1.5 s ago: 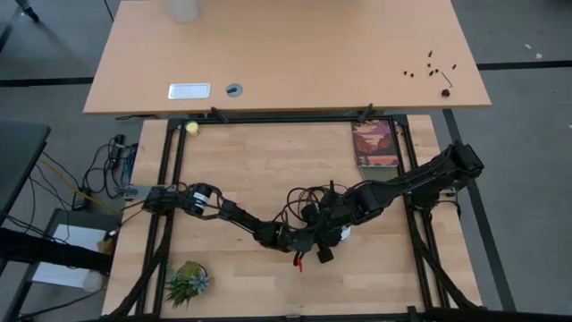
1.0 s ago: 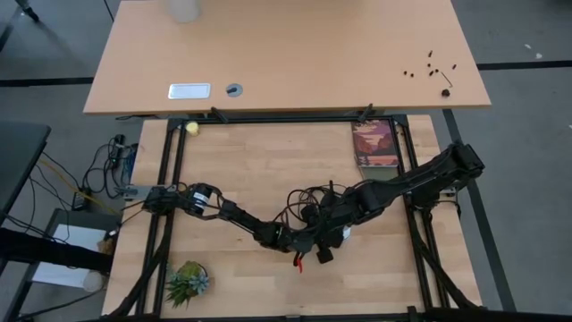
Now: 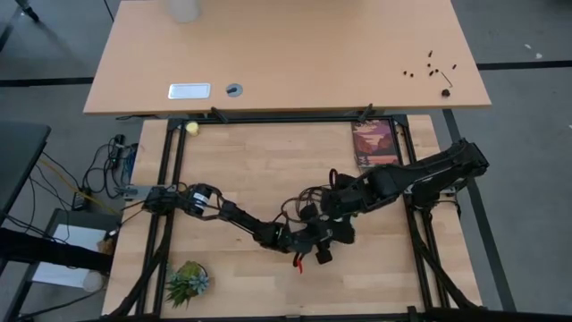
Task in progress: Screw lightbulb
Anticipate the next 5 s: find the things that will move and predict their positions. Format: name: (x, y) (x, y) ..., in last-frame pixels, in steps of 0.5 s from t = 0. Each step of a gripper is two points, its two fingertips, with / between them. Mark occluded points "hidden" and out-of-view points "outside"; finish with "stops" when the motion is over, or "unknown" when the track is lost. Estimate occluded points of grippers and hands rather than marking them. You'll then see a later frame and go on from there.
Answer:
white light bulb: hidden hidden (339, 236) hidden (358, 265) (354, 273) (348, 270) (348, 259) (348, 254) (338, 254) (329, 255)
robot's left gripper: (335, 221)/(340, 232) (336, 221)/(340, 232) (339, 221)/(344, 238) (340, 217)/(345, 232) (325, 201)/(332, 213) (321, 218)/(327, 233) (315, 237)/(320, 252) (314, 239)/(318, 254) (321, 247)/(322, 264) (322, 251)/(320, 266) (319, 256)/(316, 272)
robot's right gripper: (329, 227)/(331, 207) (350, 233)/(338, 215) (352, 230)/(340, 212) (352, 233)/(341, 215) (364, 249)/(363, 228) (364, 280)/(370, 261) (345, 286)/(354, 269) (346, 269)/(356, 254) (341, 270)/(347, 252) (319, 277)/(324, 257) (341, 279)/(351, 262)

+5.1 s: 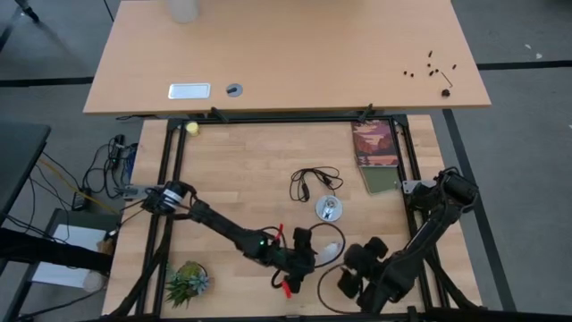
white light bulb: (327, 255) (327, 253) (326, 250) (325, 248) (329, 250) (332, 252) (336, 253) (342, 254) (342, 253) stops
robot's left gripper: (318, 254)/(315, 270) (314, 253)/(312, 269) (308, 241)/(308, 256) (316, 232)/(316, 247) (324, 242)/(322, 257) (322, 245)/(319, 260) (331, 241)/(328, 256) (335, 239)/(333, 255) (334, 239)/(332, 255) (327, 234)/(324, 250) (326, 234)/(323, 249)
robot's right gripper: (342, 269)/(354, 254) (337, 266)/(340, 246) (330, 269)/(334, 250) (336, 279)/(344, 263) (334, 272)/(345, 258) (336, 274)/(345, 258) (339, 269)/(348, 253) (346, 265)/(354, 248) (357, 260)/(364, 241) (347, 265)/(357, 249) (333, 262)/(345, 249)

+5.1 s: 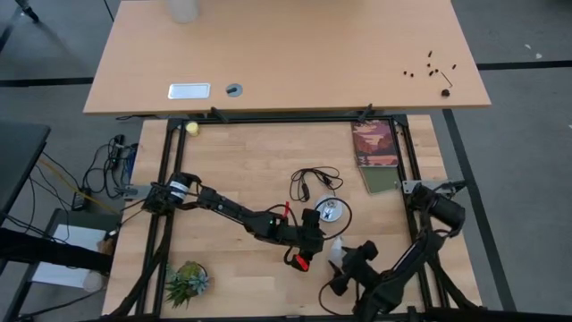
white light bulb: (337, 250) (326, 253) (316, 255) hidden hidden (313, 252) (314, 250) (315, 248) (316, 247) (316, 247) (315, 241)
robot's left gripper: (326, 234)/(323, 249) (325, 234)/(322, 249) (309, 231)/(306, 246) (295, 241)/(288, 254) (300, 241)/(295, 255) (309, 244)/(305, 259) (311, 241)/(308, 256) (312, 238)/(309, 254) (311, 237)/(308, 253) (307, 229)/(305, 248) (283, 211)/(282, 232)
robot's right gripper: (330, 261)/(343, 248) (327, 264)/(339, 250) (315, 268)/(324, 251) (301, 266)/(308, 249) (303, 267)/(307, 248) (316, 267)/(321, 248) (313, 261)/(322, 244) (310, 259)/(320, 243) (307, 255)/(318, 240) (313, 255)/(322, 240) (313, 255)/(318, 237)

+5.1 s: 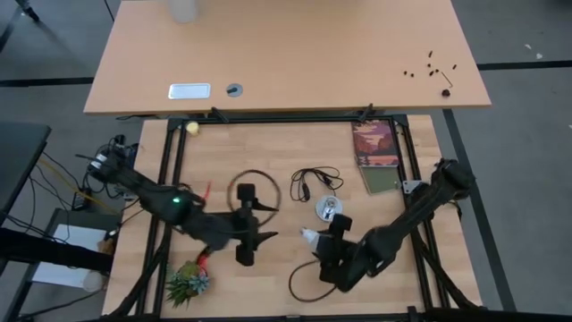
white light bulb: (315, 240) (323, 217) (333, 200) (348, 188) (350, 186) (345, 182) (337, 185) (329, 188) (329, 191) (330, 198) (330, 201)
robot's left gripper: (278, 210)/(278, 231) (282, 239)/(277, 265) (326, 226)/(321, 247) (330, 184)/(327, 203) (330, 175)/(327, 191) (320, 167)/(320, 182) (325, 180)/(323, 195) (327, 187)/(325, 202) (327, 188)/(326, 203) (324, 202)/(323, 216) (324, 204)/(325, 218)
robot's right gripper: (314, 253)/(318, 234) (318, 225)/(322, 205) (338, 215)/(340, 196) (349, 206)/(350, 188) (352, 198)/(353, 181) (348, 195)/(349, 180) (341, 203)/(344, 191) (331, 195)/(335, 183) (327, 191)/(332, 180) (333, 200)/(336, 188) (331, 205)/(334, 192)

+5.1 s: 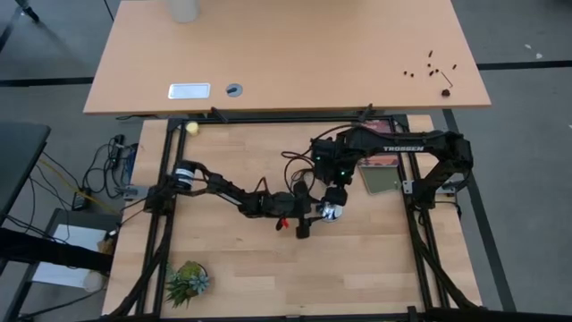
robot's left gripper: (324, 203)/(325, 217) (328, 198)/(331, 213) (330, 193)/(334, 208) (331, 195)/(333, 206) (330, 195)/(333, 205) (330, 195)/(332, 205) (329, 195)/(331, 205) (320, 200)/(323, 213) (321, 198)/(325, 211) (326, 195)/(330, 208) (328, 195)/(332, 205)

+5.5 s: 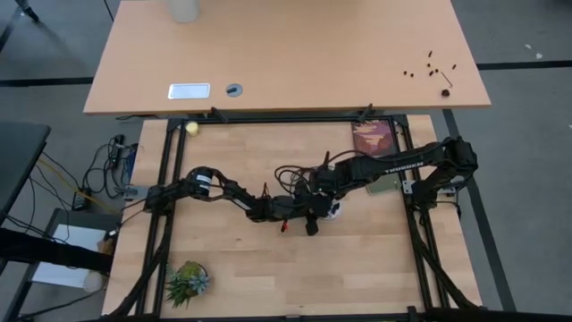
robot's right gripper: (320, 204)/(329, 194) (319, 199)/(332, 194) (318, 198)/(332, 194) (316, 194)/(333, 190) (323, 183)/(339, 173) (337, 193)/(330, 172) (343, 198)/(328, 183) (340, 201)/(325, 188) (341, 211)/(327, 195) (335, 212)/(322, 197) (332, 210)/(323, 198)

